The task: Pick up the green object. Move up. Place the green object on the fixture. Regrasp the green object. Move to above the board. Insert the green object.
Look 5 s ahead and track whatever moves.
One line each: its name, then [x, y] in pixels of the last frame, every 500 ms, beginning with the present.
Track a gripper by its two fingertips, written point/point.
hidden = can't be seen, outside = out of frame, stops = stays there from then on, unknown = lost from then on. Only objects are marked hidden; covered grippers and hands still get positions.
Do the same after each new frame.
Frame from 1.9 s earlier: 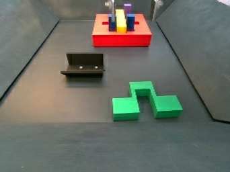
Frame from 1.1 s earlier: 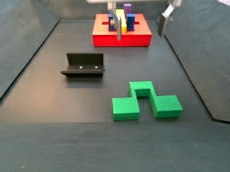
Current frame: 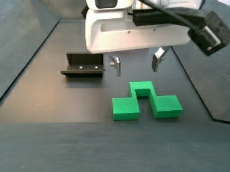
green arch-shaped block: [146, 102] [146, 102] [146, 102] [146, 102] [146, 102] [146, 102] [147, 102] [149, 103] [150, 104] [150, 104] [151, 97]
gripper: [118, 73]/[151, 69] [119, 80]/[151, 78] [125, 87]/[155, 84] [129, 88]/[158, 86] [128, 91]/[157, 88] [128, 91]/[157, 88] [133, 89]/[151, 87] [136, 89]/[149, 88] [138, 91]/[151, 90] [136, 91]/[149, 90] [138, 79]/[153, 78]

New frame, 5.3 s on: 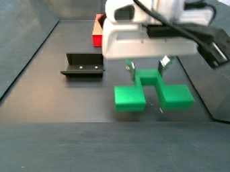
green arch-shaped block: [152, 91] [144, 61] [134, 31] [118, 15] [106, 0] [96, 0] [92, 0] [92, 0] hidden [81, 4] [77, 14]
gripper: [137, 75]/[151, 74] [132, 45]/[146, 44] [120, 19]/[136, 21] outside/[122, 1] outside outside outside outside outside outside [76, 3]/[89, 4]

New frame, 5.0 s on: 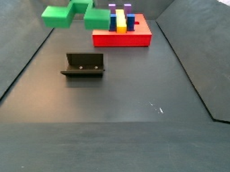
green arch-shaped block: [77, 14] [75, 22] [79, 29] [77, 38] [75, 48] [75, 55] [78, 59] stops
gripper: [76, 3]/[89, 4] [72, 8]/[84, 8] [71, 13]/[84, 11] [69, 21]/[81, 19] [65, 29]/[77, 29] [68, 41]/[80, 40] [71, 44]/[83, 43] [65, 44]/[91, 42] [57, 29]/[85, 28] [61, 17]/[89, 13] [71, 14]/[98, 10]

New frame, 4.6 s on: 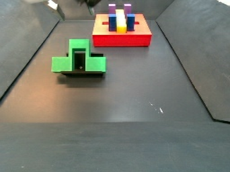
gripper: [63, 17]/[90, 13] [71, 14]/[98, 10] [68, 19]/[95, 16] [67, 28]/[95, 24] [68, 36]/[95, 33] [68, 43]/[95, 42] [65, 43]/[92, 43] [61, 44]/[88, 44] [62, 51]/[88, 51] [71, 54]/[82, 53] [71, 54]/[82, 53]

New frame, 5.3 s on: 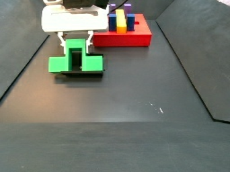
green arch-shaped block: [76, 58] [76, 58] hidden hidden hidden hidden hidden hidden hidden hidden [121, 1]
gripper: [71, 54]/[82, 53] [71, 54]/[82, 53] [63, 27]/[76, 27] outside outside outside outside outside outside outside outside

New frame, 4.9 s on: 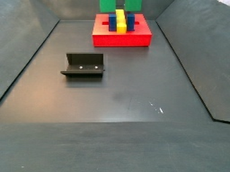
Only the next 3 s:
green arch-shaped block: [120, 1] [121, 4] [122, 6] [120, 9] [120, 13] [121, 14] [121, 15]
gripper: outside outside [116, 1]/[125, 1] [115, 3]/[124, 3] [115, 8]/[123, 8] [116, 9]/[124, 9] [115, 14]/[123, 14]

